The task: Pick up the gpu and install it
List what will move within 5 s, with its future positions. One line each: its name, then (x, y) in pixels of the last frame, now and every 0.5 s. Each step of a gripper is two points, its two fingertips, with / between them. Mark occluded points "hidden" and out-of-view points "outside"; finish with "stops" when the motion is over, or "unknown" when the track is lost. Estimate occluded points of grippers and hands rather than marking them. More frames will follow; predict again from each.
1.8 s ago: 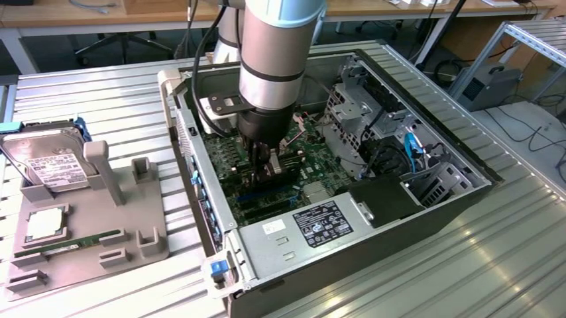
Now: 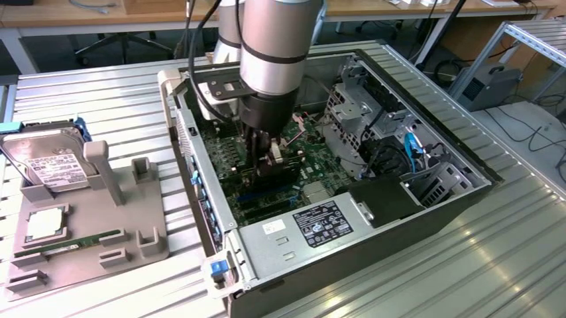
gripper: (252, 165)/(259, 179) (253, 162)/(259, 174) (261, 165)/(263, 169) (271, 164)/(271, 164) (273, 164)/(273, 164) (273, 164)/(273, 164) (273, 164)/(273, 164) (264, 167)/(264, 167) (259, 166)/(259, 166) (255, 169)/(255, 169) (253, 171)/(253, 171)

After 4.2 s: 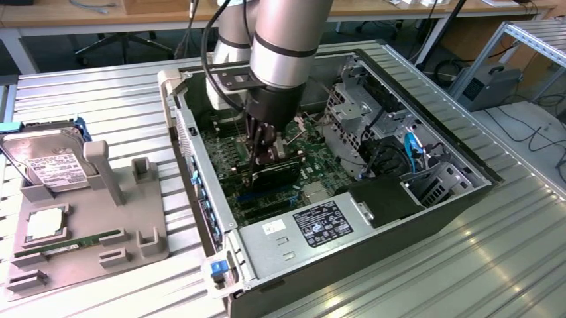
gripper: (256, 167)/(256, 168) (254, 170)/(254, 170) (253, 172)/(253, 172) (251, 172)/(251, 173) (249, 173)/(250, 173) (249, 172)/(249, 172) (249, 168)/(249, 169) (247, 167)/(248, 168) (245, 168)/(245, 169) (241, 168)/(241, 168) (237, 169)/(237, 169)

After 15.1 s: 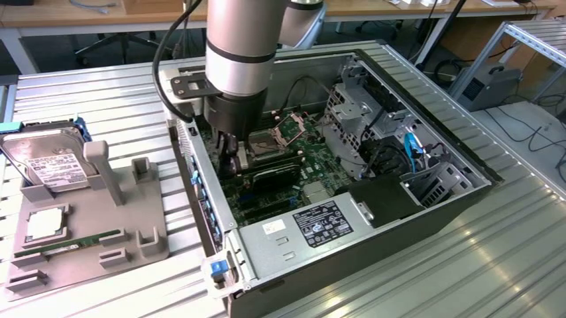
gripper: (227, 176)/(227, 177) (230, 177)/(231, 177) (231, 178)/(231, 178) (231, 178)/(231, 179) (231, 179)/(231, 179) (231, 177)/(231, 178) (236, 175)/(236, 176) (248, 172)/(248, 172) (261, 169)/(261, 169) (270, 166)/(270, 167) (275, 165)/(275, 165)

